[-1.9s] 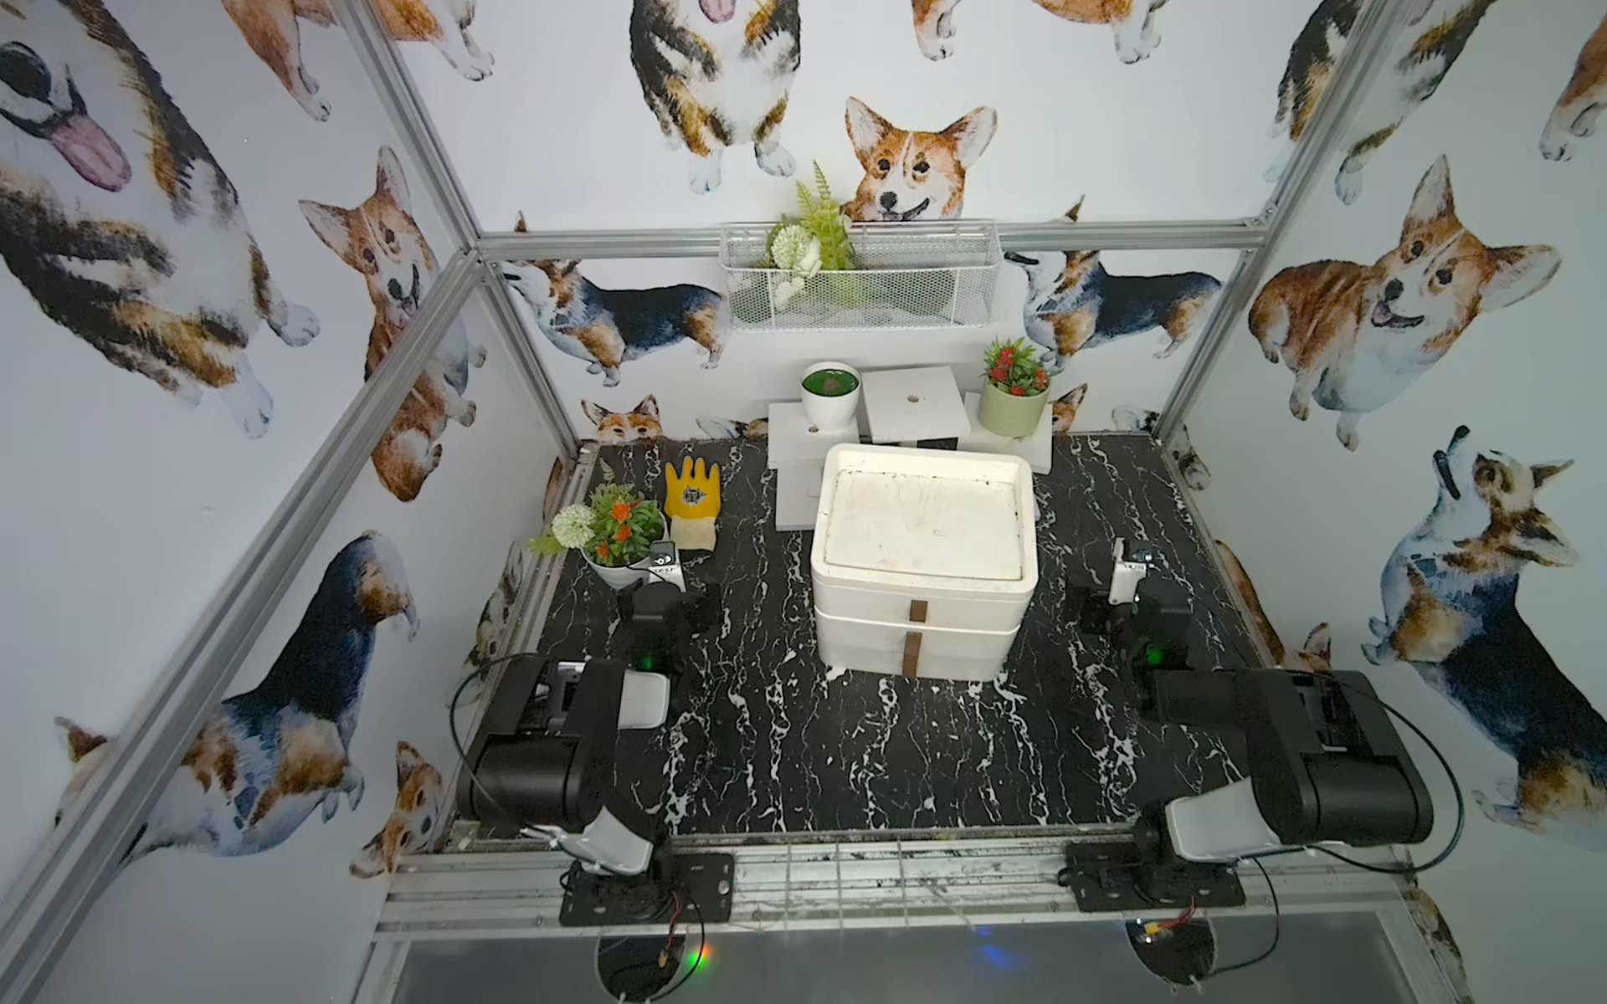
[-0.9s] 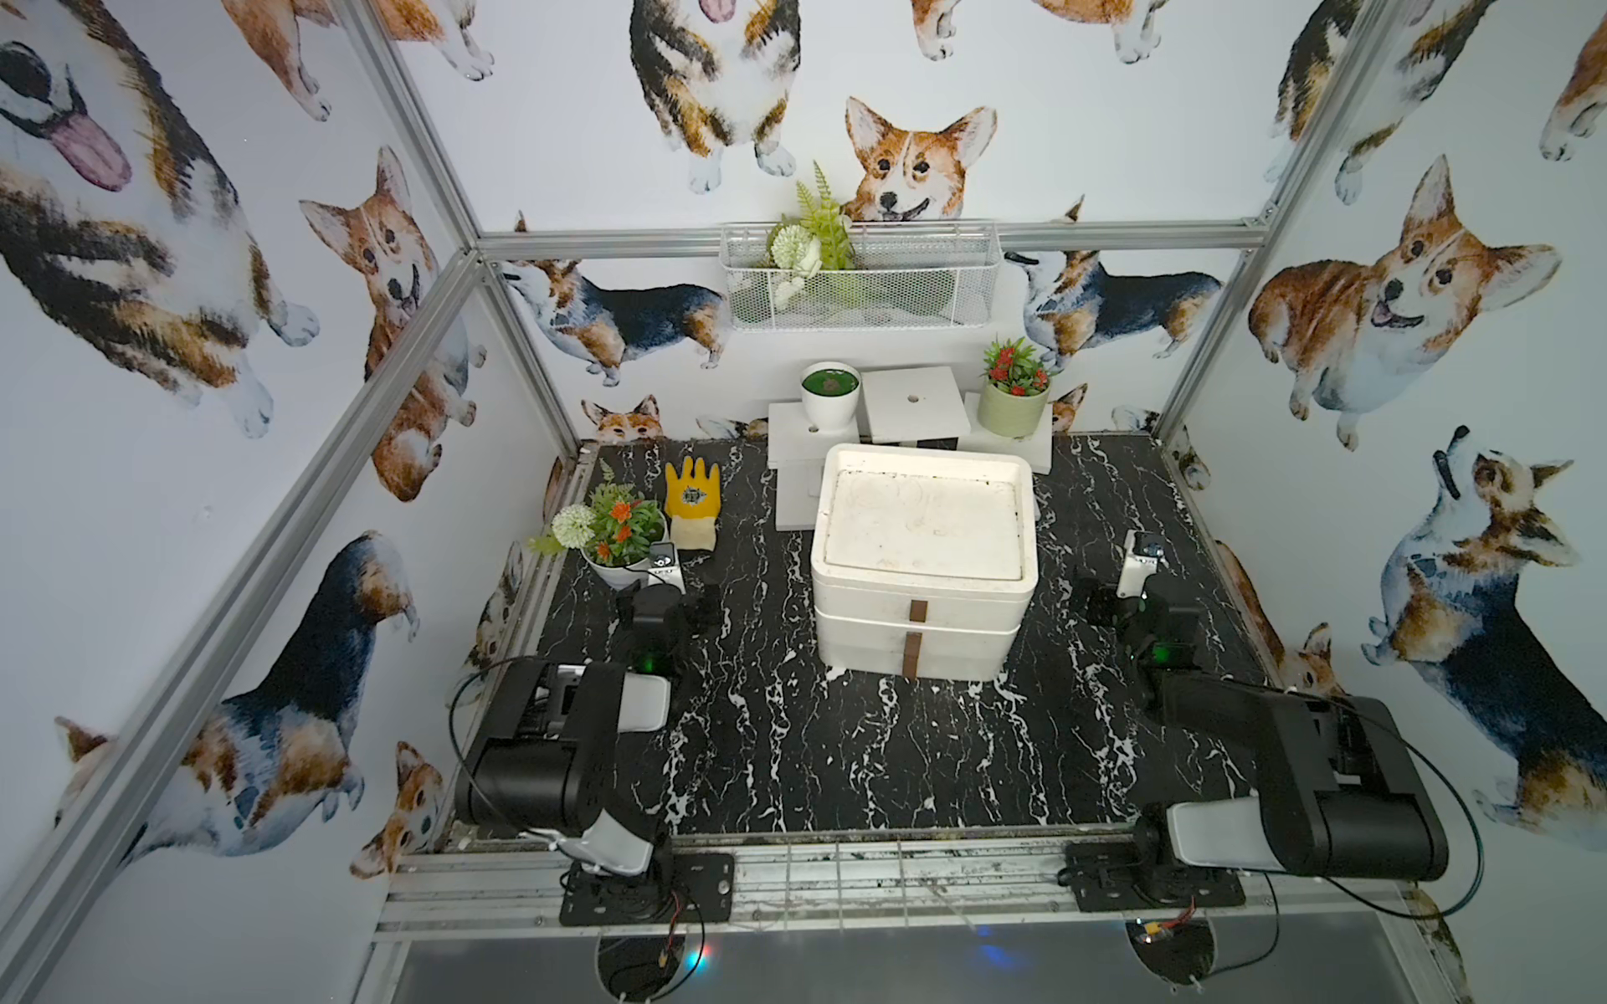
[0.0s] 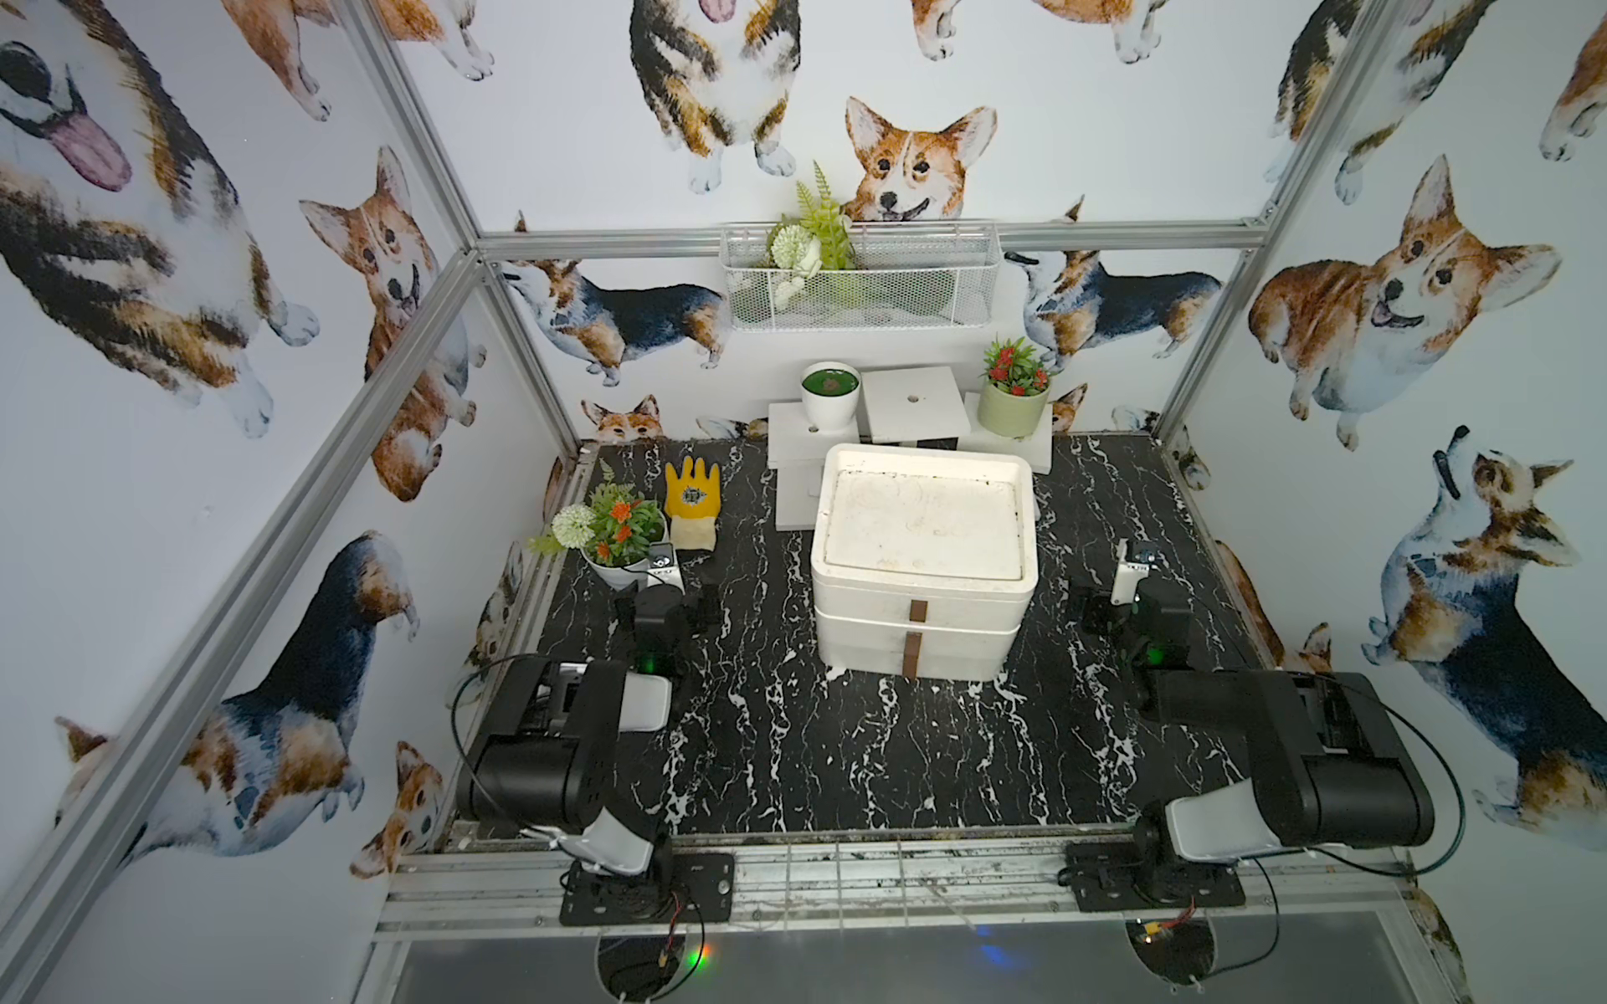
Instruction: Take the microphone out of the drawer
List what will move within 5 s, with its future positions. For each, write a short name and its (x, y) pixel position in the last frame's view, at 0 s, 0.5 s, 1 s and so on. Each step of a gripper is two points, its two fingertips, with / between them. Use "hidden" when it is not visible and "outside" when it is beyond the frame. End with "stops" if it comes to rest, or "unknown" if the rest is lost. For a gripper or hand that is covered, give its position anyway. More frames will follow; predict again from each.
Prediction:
white drawer cabinet: (924, 557) (924, 557) (924, 557) (924, 557) (924, 557) (924, 557) (924, 557) (891, 545) (916, 555) (998, 546) (1024, 547)
white drawer with brown pull tab: (924, 545) (924, 545) (924, 545) (924, 545) (924, 545) (924, 545) (924, 545) (886, 532) (907, 540) (988, 527) (1014, 527)
left gripper: (693, 592)/(718, 592) (686, 597)/(703, 597) (693, 592)/(718, 592) (691, 551)/(714, 549) (712, 553)/(736, 561) (738, 577)/(762, 604) (751, 590)/(773, 625) (748, 590)/(771, 625) (758, 585)/(781, 620) (804, 574)/(827, 599) (890, 534)/(902, 551)
right gripper: (1067, 597)/(1092, 595) (1067, 597)/(1092, 595) (1067, 597)/(1092, 595) (1098, 542)/(1119, 521) (1051, 491)/(1070, 466) (995, 479)/(1011, 456) (977, 477)/(992, 454) (977, 482)/(992, 462) (1004, 517)/(1014, 497) (1080, 536)/(1077, 512) (1103, 544)/(1098, 519)

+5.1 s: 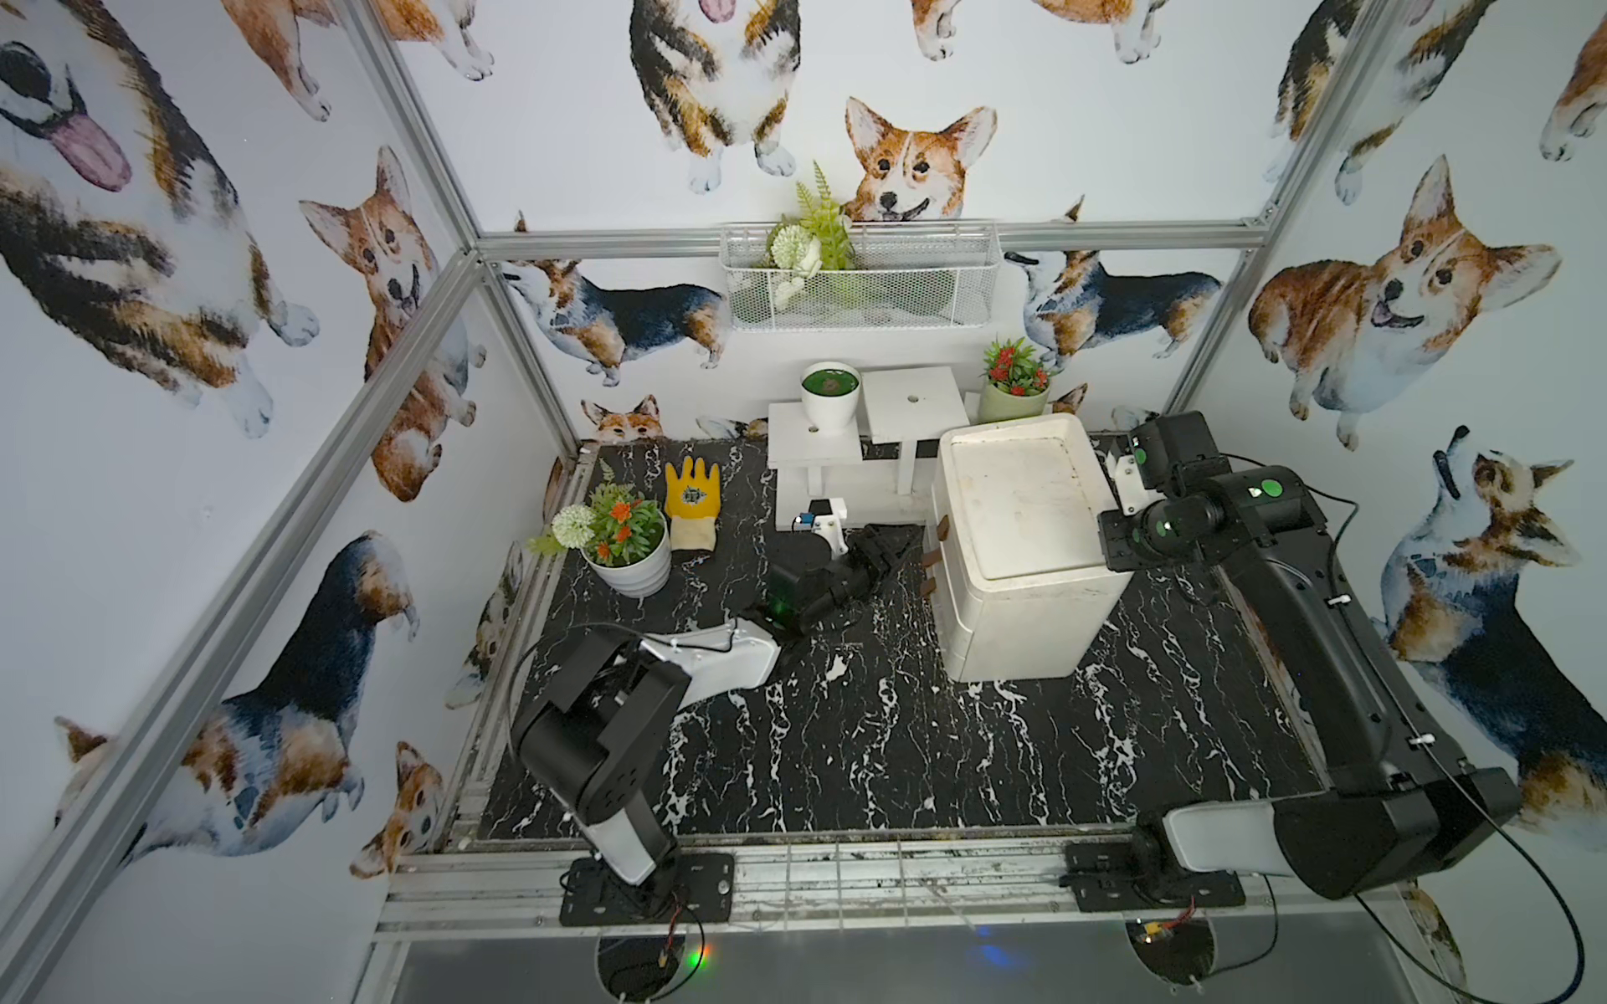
white drawer with brown pull tab: (1017, 527) (1017, 527) (1017, 527) (1009, 528) (971, 533) (940, 537) (919, 540) stops
gold microphone: hidden hidden hidden hidden (944, 535) (917, 535) (899, 535) stops
left gripper: (909, 525)/(919, 540) (939, 510)/(947, 530) (939, 512)/(944, 527) (928, 518)/(930, 526) (884, 524)/(887, 534) (848, 532)/(852, 542) (824, 523)/(827, 539) (837, 499)/(836, 527) (878, 492)/(874, 525) (929, 507)/(914, 537) (921, 530)/(889, 532)

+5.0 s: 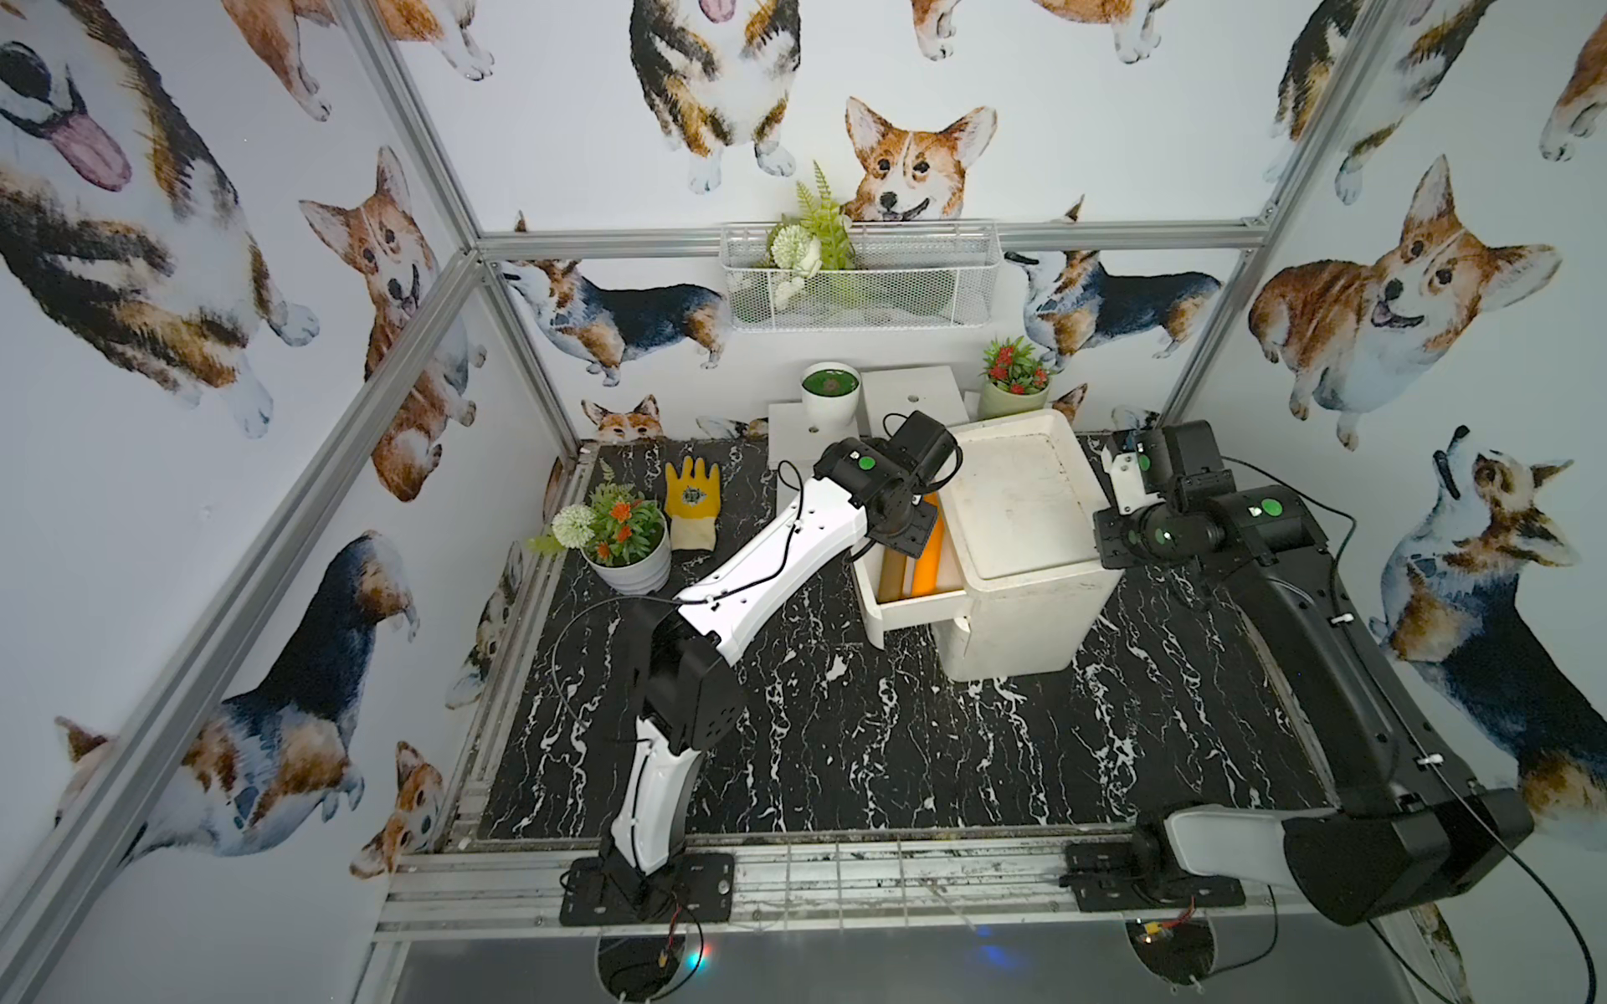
gold microphone: (896, 535) (896, 535) (896, 532) (888, 529) (860, 523) (832, 518) (758, 566) (722, 619) (726, 643) (733, 640) (738, 635)
left gripper: (921, 530)/(889, 532) (914, 540)/(886, 537) (908, 536)/(886, 534) (901, 531)/(878, 528) (874, 523)/(850, 521) (847, 516)/(822, 514) (773, 560)/(746, 560) (736, 610)/(709, 614) (738, 630)/(713, 635) (746, 625)/(718, 630) (751, 617)/(723, 622)

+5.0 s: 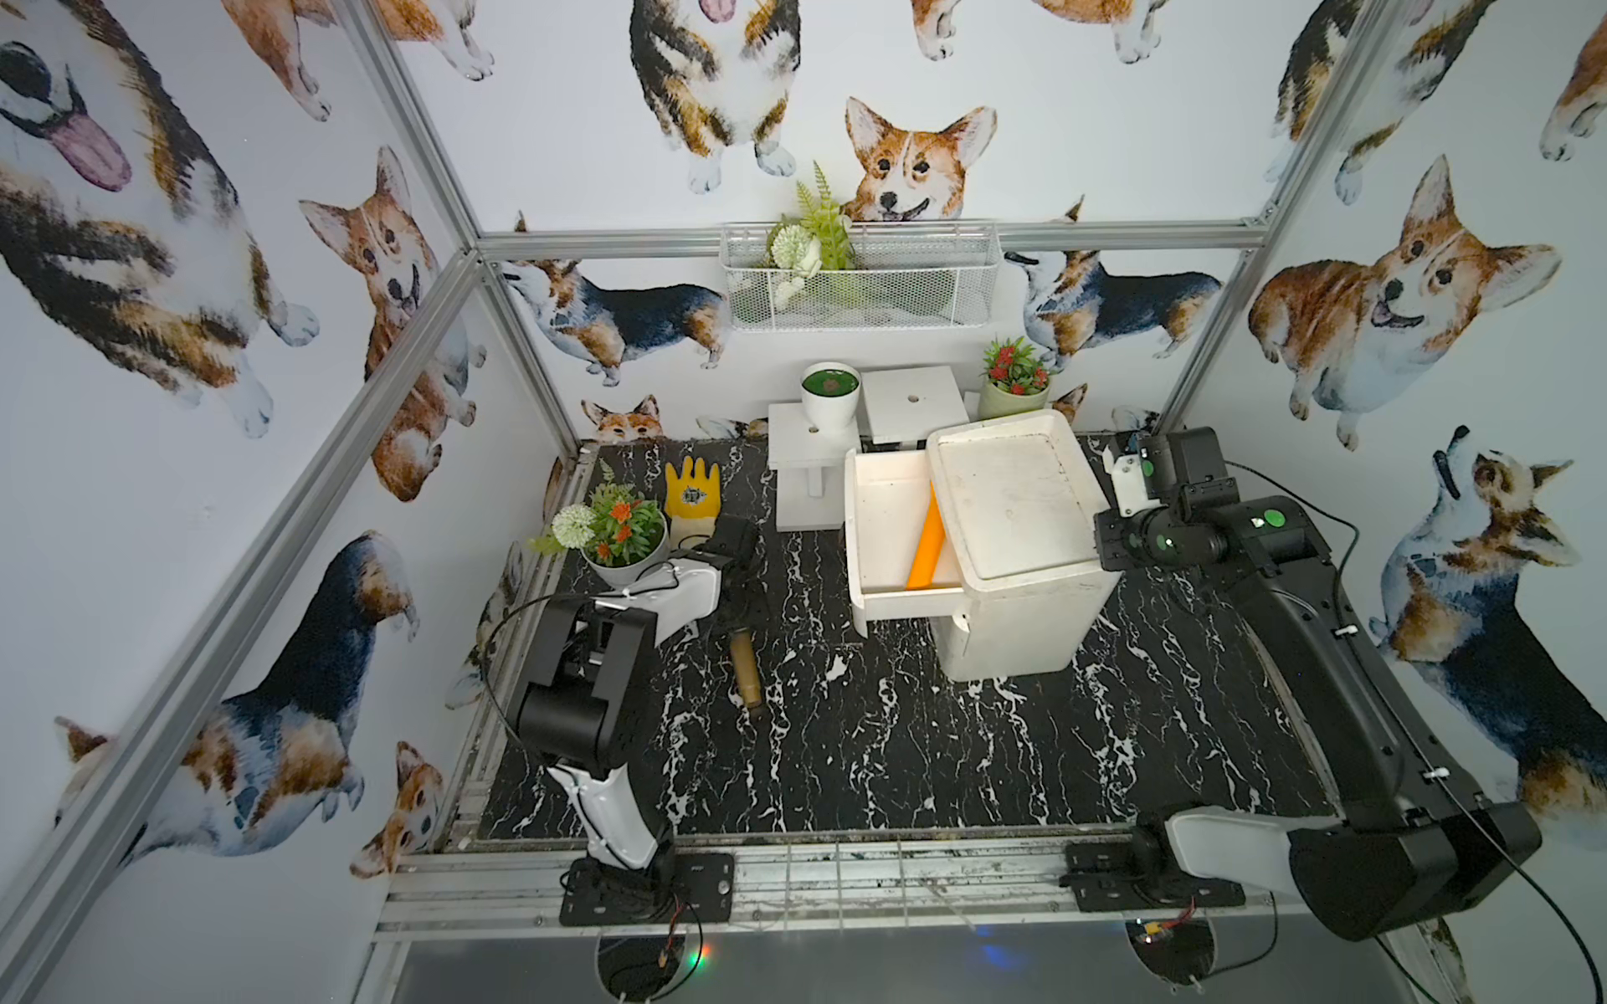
left gripper: (751, 617)/(723, 622) (760, 615)/(715, 620) (768, 597)/(726, 604) (831, 544)/(804, 562) (894, 492)/(881, 520) (932, 510)/(911, 532) (939, 537)/(907, 540) (937, 541)/(906, 542) (935, 545)/(905, 544) (930, 548)/(901, 545) (920, 549)/(892, 547)

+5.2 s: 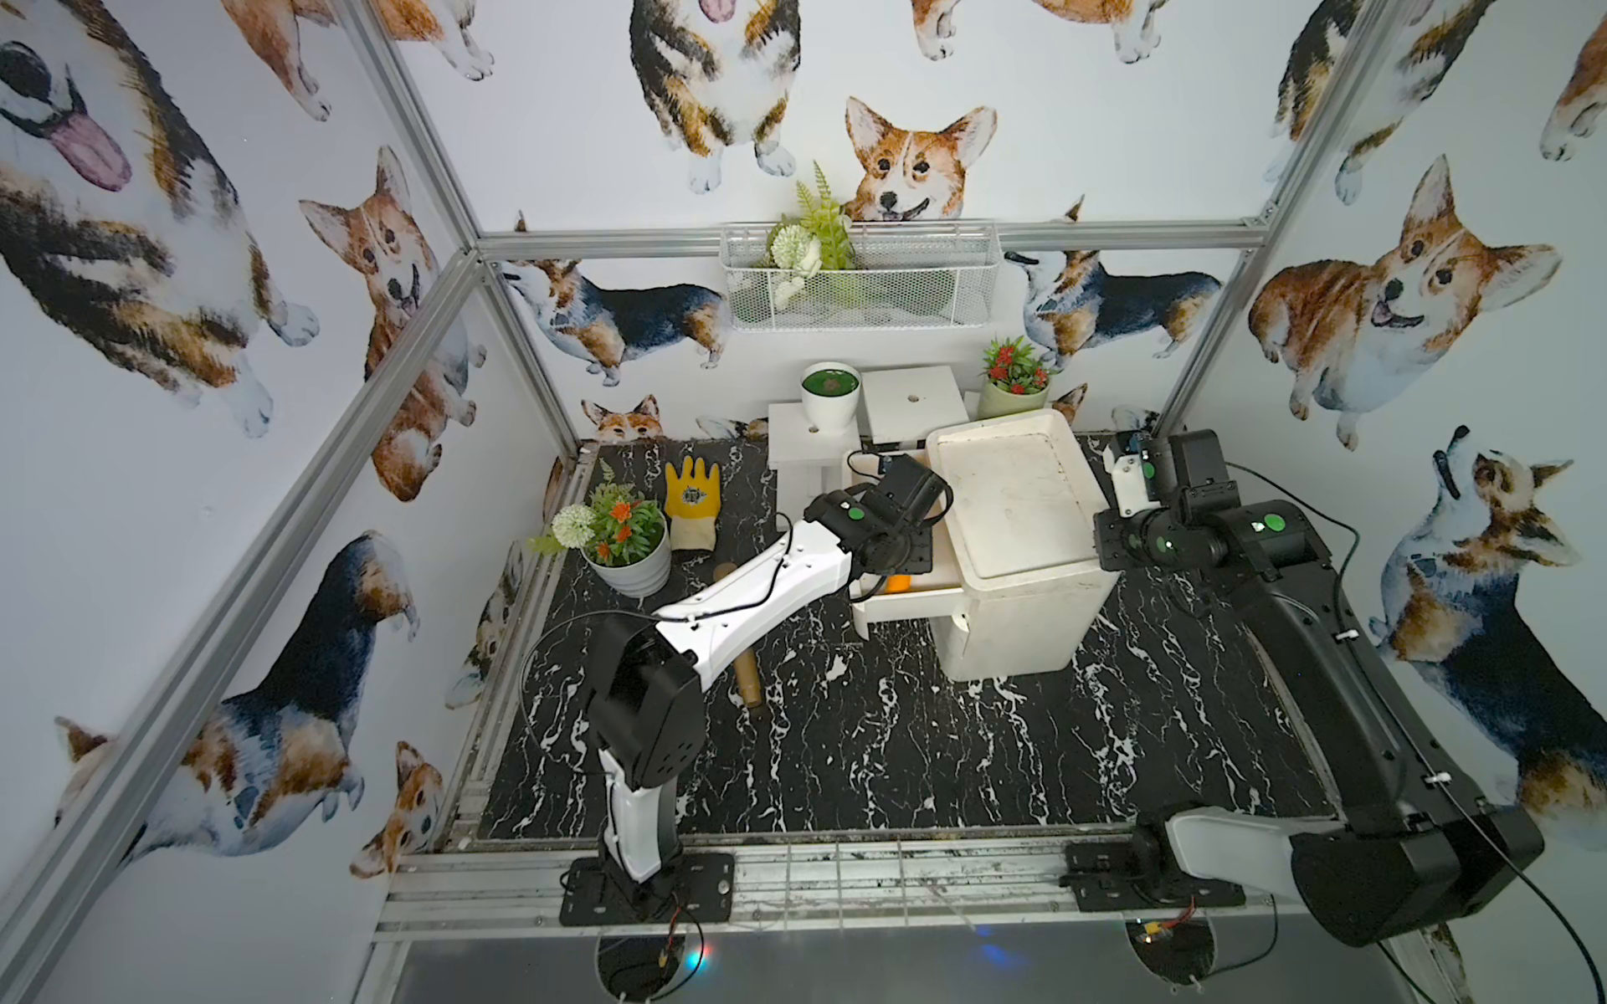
orange microphone: (904, 527) (897, 506) (882, 476) (822, 491) (741, 559) (698, 617) (702, 636) (704, 648) stops
left gripper: (916, 550)/(889, 547) (913, 538)/(885, 538) (901, 515)/(873, 518) (845, 534)/(815, 540) (766, 596)/(737, 602) (720, 644)/(692, 652) (722, 658)/(694, 665) (723, 665)/(696, 673) (725, 665)/(695, 673) (733, 662)/(690, 672) (732, 640)/(689, 651)

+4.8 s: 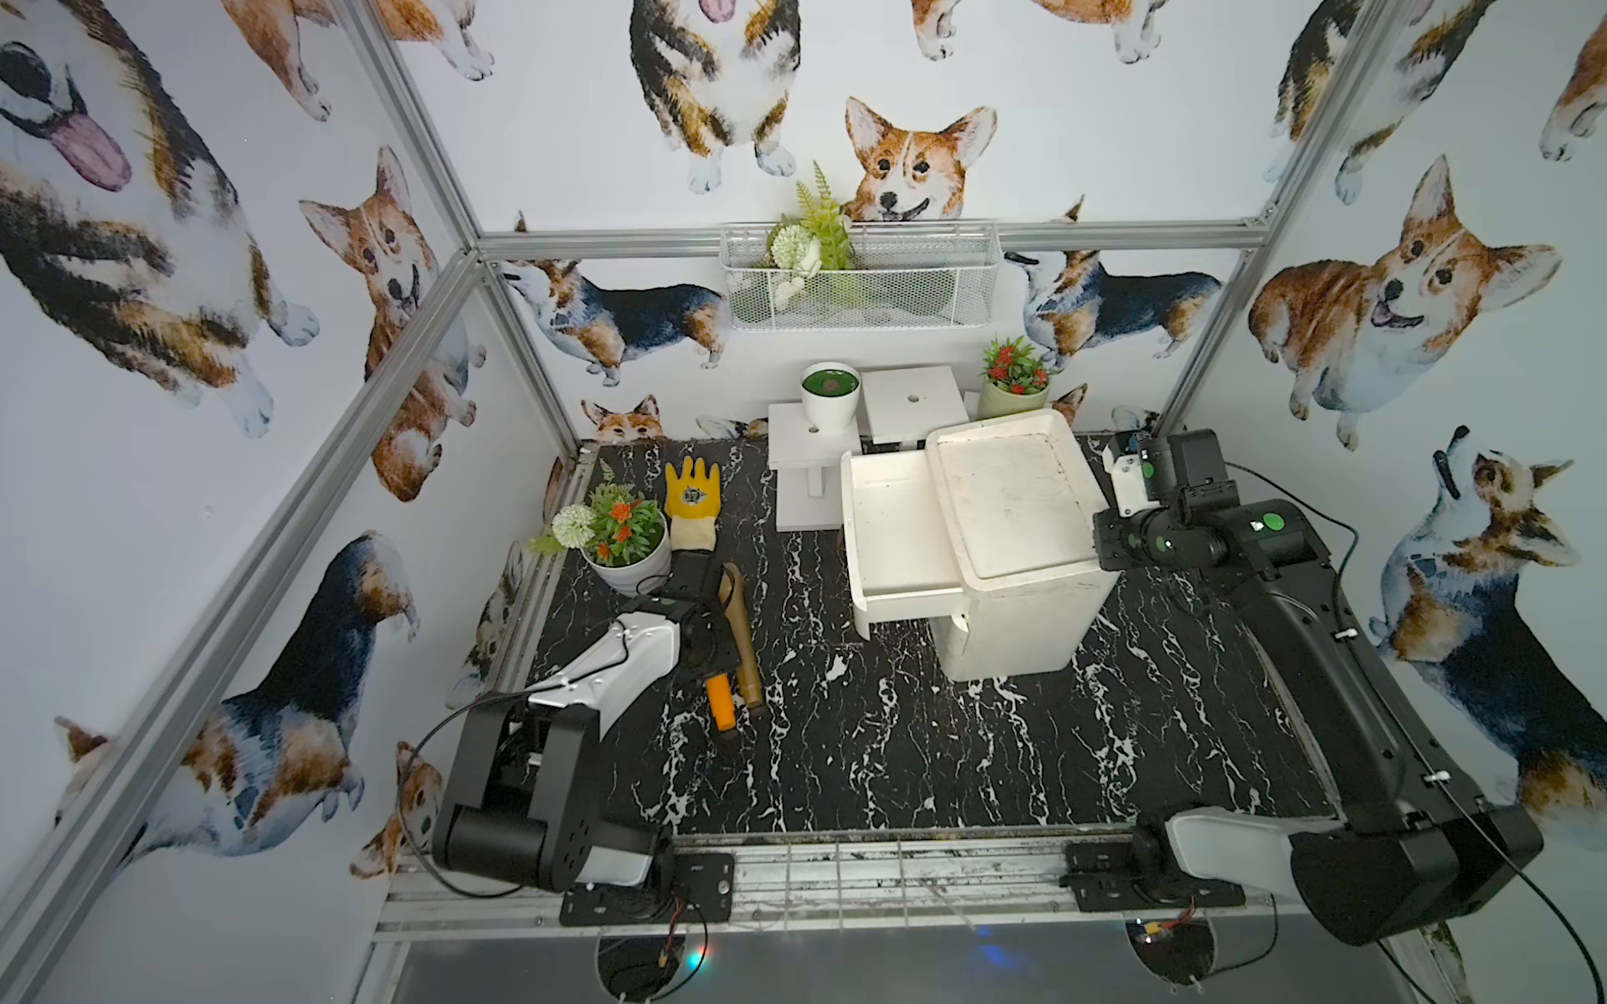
white drawer with brown pull tab: (914, 535) (914, 535) (914, 535) (914, 535) (932, 537) (986, 530) (1008, 524) stops
left gripper: (733, 660)/(688, 670) (731, 610)/(691, 622) (756, 575)/(723, 592) (824, 562)/(816, 592) (849, 555)/(846, 582) (905, 534)/(903, 561) (928, 527)/(928, 553) (911, 526)/(910, 554) (866, 537)/(861, 565) (893, 545)/(888, 573) (909, 560)/(904, 582)

